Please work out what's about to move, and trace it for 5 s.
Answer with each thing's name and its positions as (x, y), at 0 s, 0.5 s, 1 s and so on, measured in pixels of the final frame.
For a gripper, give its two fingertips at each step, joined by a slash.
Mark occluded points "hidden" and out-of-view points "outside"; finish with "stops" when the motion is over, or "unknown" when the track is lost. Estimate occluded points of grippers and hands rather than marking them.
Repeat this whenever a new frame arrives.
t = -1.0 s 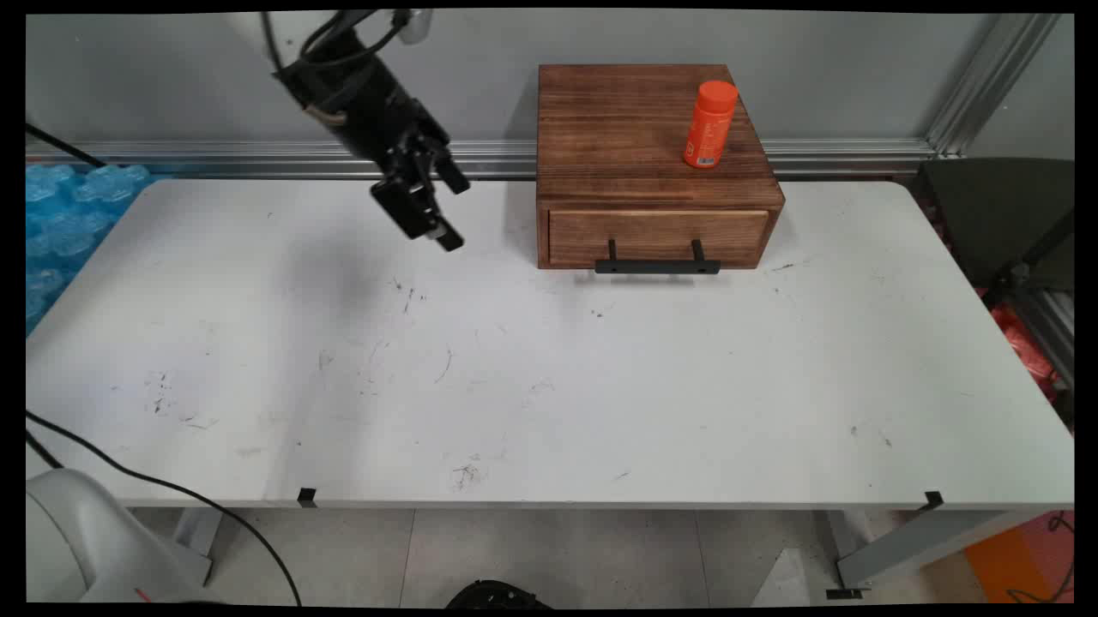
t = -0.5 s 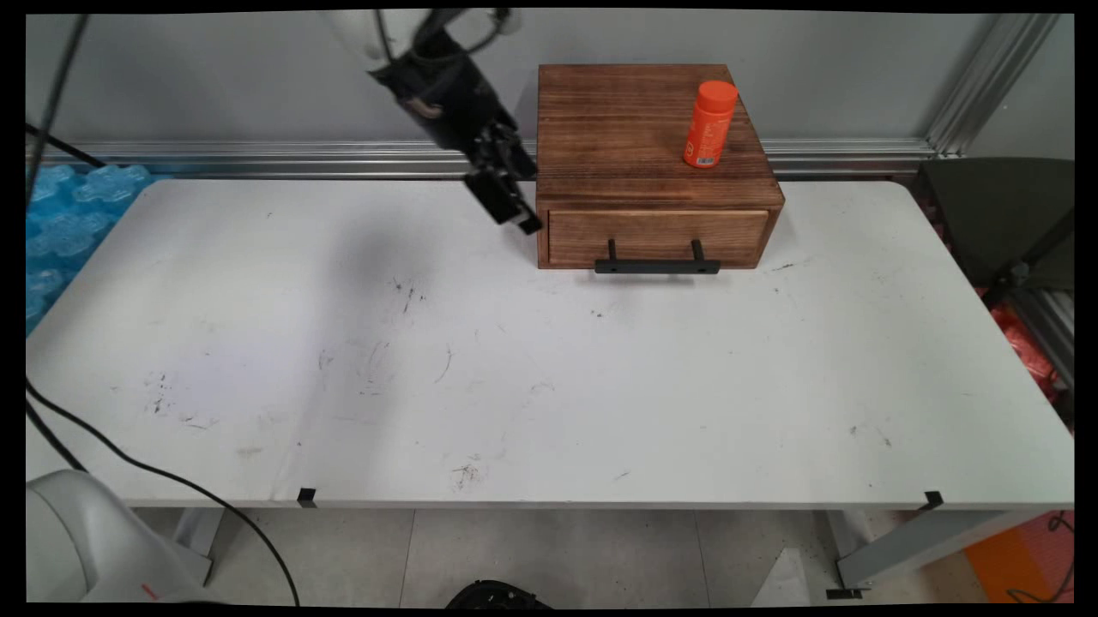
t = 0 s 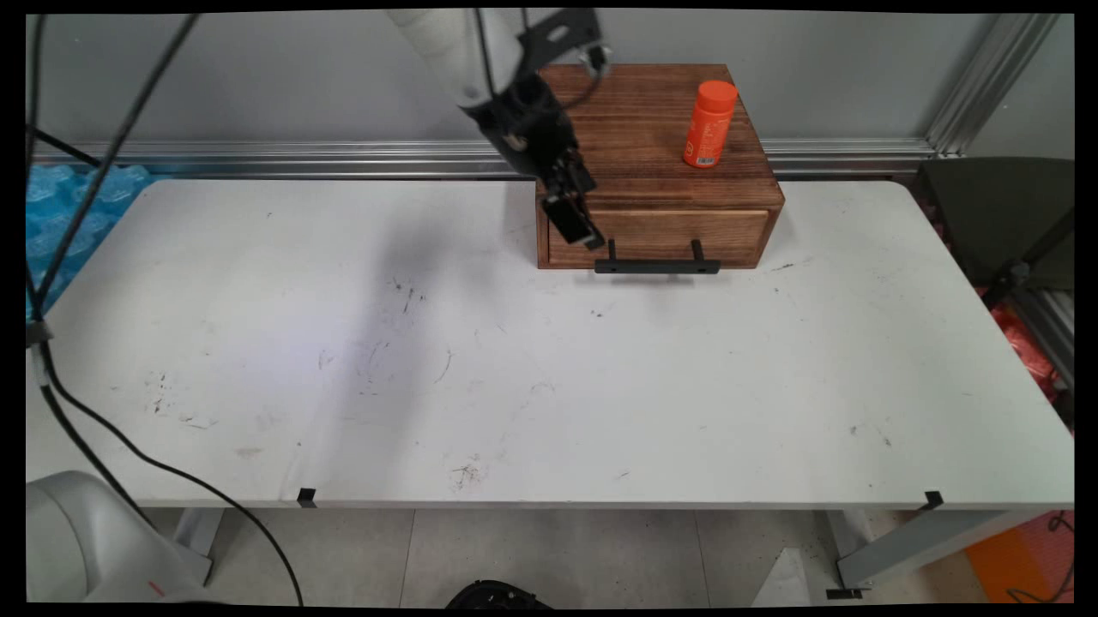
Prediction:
wooden drawer with black handle: (648, 195) (648, 195) (648, 195) (648, 195) (648, 195) (651, 208) (655, 221) (659, 235) (663, 252) (667, 272) (672, 292)
blue box: hidden hidden hidden hidden hidden hidden hidden hidden (661, 224) (665, 241) (668, 258)
black robot gripper: (595, 243)/(587, 187) (629, 272)/(617, 217) (641, 291)/(629, 236) (651, 309)/(639, 253) (661, 327)/(648, 271) (661, 349)/(650, 289) (658, 371)/(649, 309) (659, 398)/(649, 332) (661, 429)/(650, 357) (661, 462)/(651, 386) (661, 495)/(652, 415)

